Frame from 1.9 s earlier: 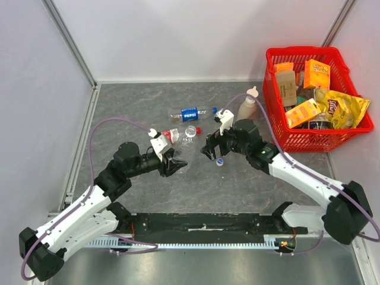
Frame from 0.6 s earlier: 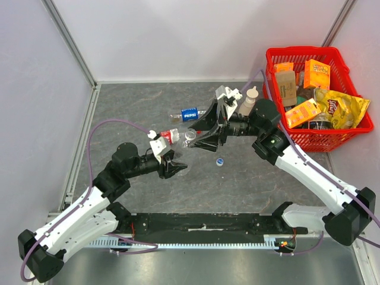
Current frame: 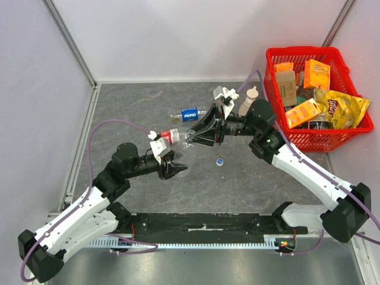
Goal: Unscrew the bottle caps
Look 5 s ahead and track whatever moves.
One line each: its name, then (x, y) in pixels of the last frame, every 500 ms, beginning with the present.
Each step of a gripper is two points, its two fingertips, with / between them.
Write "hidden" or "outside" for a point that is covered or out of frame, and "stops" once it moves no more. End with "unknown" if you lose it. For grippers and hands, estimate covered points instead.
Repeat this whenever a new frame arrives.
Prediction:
clear unlabeled plastic bottle: (186, 156) (191, 155) (195, 155) (209, 147) (217, 143) stops
robot's left gripper: (183, 157)/(187, 166) (183, 158)/(187, 167) (181, 154)/(188, 170) (180, 152)/(188, 168) (181, 153)/(188, 168) (180, 152)/(188, 167) (180, 152)/(188, 167) (177, 148)/(186, 162) (174, 146)/(185, 159) (174, 141)/(186, 152) (177, 129)/(190, 142)
robot's right gripper: (187, 139)/(187, 133) (187, 139)/(187, 133) (190, 140)/(192, 135) (203, 132)/(207, 128) (214, 124)/(220, 121) (214, 127)/(220, 124) (216, 128)/(222, 126) (213, 132)/(231, 126) (213, 122)/(232, 115) (221, 113)/(242, 107) (226, 113)/(248, 107)

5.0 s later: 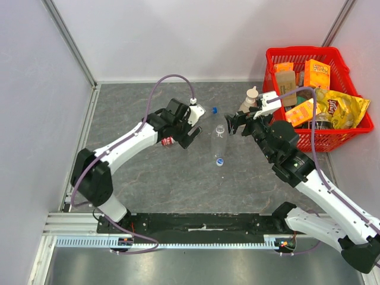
clear bottle with red label: (174, 137) (174, 137) (173, 139) (172, 140) (170, 129) (168, 132) (167, 144) (166, 145) stops
red bottle cap: hidden (198, 131) (195, 127) (192, 123) (189, 109) (184, 111) (182, 123) (180, 123) (180, 124) stops
robot's left gripper: (177, 129)/(190, 142) (164, 126)/(177, 136) (164, 139)/(176, 147) (166, 146)/(175, 152) (164, 130)/(174, 136) (161, 141)/(170, 150) (162, 147)/(170, 157) stops
robot's right gripper: (227, 113)/(249, 107) (227, 114)/(249, 108) (226, 115)/(248, 109) (226, 114)/(247, 107) (225, 113)/(247, 106) (205, 121)/(221, 111) (188, 118)/(194, 111) (182, 124)/(187, 119) (180, 123)/(186, 119) (178, 124)/(182, 121) (179, 125)/(182, 123)

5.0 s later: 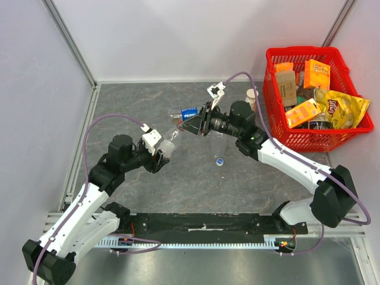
clear bottle with red label: (166, 148) (169, 151) (173, 157) (176, 164) (179, 168) (178, 164) (174, 155) (162, 146) (159, 144) stops
red bottle cap: (180, 126) (184, 130) (187, 135) (191, 145) (195, 151) (195, 146) (192, 136) (177, 124) (173, 122) stops
robot's left gripper: (161, 150)/(169, 160) (166, 154)/(172, 164) (172, 160)/(176, 171) (176, 169)/(177, 181) (181, 176)/(179, 187) (181, 172)/(180, 183) (172, 159)/(176, 169) (156, 151)/(165, 159) (152, 150)/(161, 157) stops
robot's right gripper: (179, 125)/(182, 123) (182, 130)/(185, 126) (185, 138)/(186, 132) (190, 149)/(189, 142) (195, 155)/(193, 148) (197, 166)/(191, 140) (192, 140)/(198, 119) (182, 126)/(194, 117) (174, 124)/(183, 121) (171, 123)/(176, 122) (171, 121)/(174, 121)

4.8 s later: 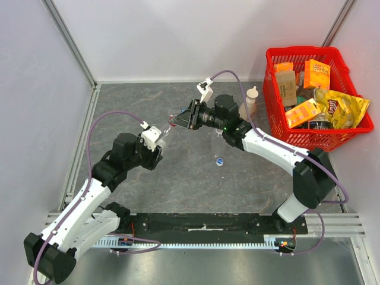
clear bottle with red label: (159, 144) (159, 145) (165, 151) (175, 160) (177, 168) (177, 171) (176, 175) (175, 176) (174, 172) (172, 161) (165, 147)
red bottle cap: (172, 122) (172, 123) (176, 127) (184, 138) (192, 146) (196, 151) (200, 156) (203, 158) (201, 156) (195, 152) (186, 151)
robot's left gripper: (153, 150)/(162, 157) (153, 151)/(162, 158) (163, 156)/(170, 165) (178, 167)/(180, 177) (181, 177)/(178, 187) (181, 181)/(176, 190) (180, 184)/(175, 193) (179, 185)/(173, 194) (179, 179)/(176, 190) (179, 169)/(178, 180) (168, 151)/(172, 160)
robot's right gripper: (171, 121)/(173, 121) (171, 122)/(173, 122) (174, 129)/(176, 125) (184, 141)/(183, 135) (192, 150)/(190, 143) (195, 155)/(192, 147) (199, 160)/(196, 151) (202, 162)/(198, 154) (201, 160)/(199, 151) (199, 160)/(197, 152) (185, 155)/(185, 149)

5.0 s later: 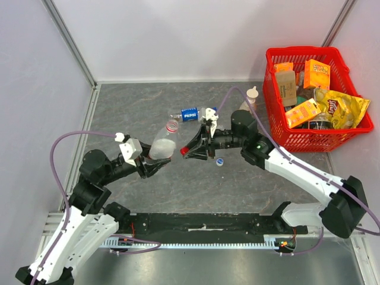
clear bottle with red label: (163, 145) (142, 134) (135, 134) (136, 135) (137, 135) (148, 140) (158, 145) (162, 149) (167, 153) (173, 155) (179, 156)
red bottle cap: (185, 151) (172, 167) hidden hidden (178, 173) stops
robot's left gripper: (166, 149)/(171, 158) (144, 137)/(152, 143) (135, 139)/(144, 143) (136, 140)/(145, 144) (136, 140)/(145, 145) (144, 142)/(152, 147) (162, 153)/(167, 161) (167, 157)/(171, 166) (167, 158)/(171, 166) (166, 156)/(172, 169) (163, 152)/(173, 171)
robot's right gripper: (184, 155)/(184, 149) (172, 170)/(174, 165) (176, 178)/(178, 174) (176, 176)/(179, 170) (170, 175)/(180, 160) (163, 159)/(174, 140) (176, 138)/(183, 119) (172, 142)/(173, 127) (171, 137)/(171, 131) (171, 137)/(171, 131) (178, 139)/(180, 133)

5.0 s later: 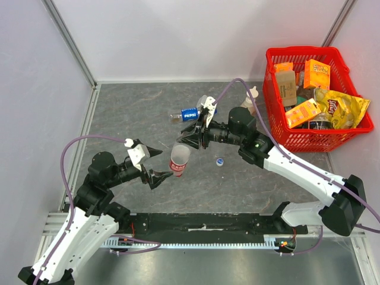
clear bottle with red label: (180, 156) (185, 143) (177, 144) (176, 145) (178, 146) stops
robot's left gripper: (163, 152)/(173, 171) (161, 150)/(173, 169) (161, 150)/(172, 168) (160, 150)/(172, 168) (161, 151)/(172, 169) (161, 151)/(172, 168) (161, 151)/(173, 168) (161, 150)/(172, 168) (159, 130)/(174, 149) (171, 82)/(188, 96) (178, 67)/(191, 77)
robot's right gripper: (178, 138)/(181, 132) (179, 131)/(183, 126) (168, 132)/(172, 126) (168, 133)/(171, 128) (171, 135)/(175, 130) (169, 142)/(181, 127) (171, 135)/(184, 119) (178, 135)/(192, 118) (186, 137)/(200, 120) (196, 139)/(212, 123) (202, 140)/(219, 124)

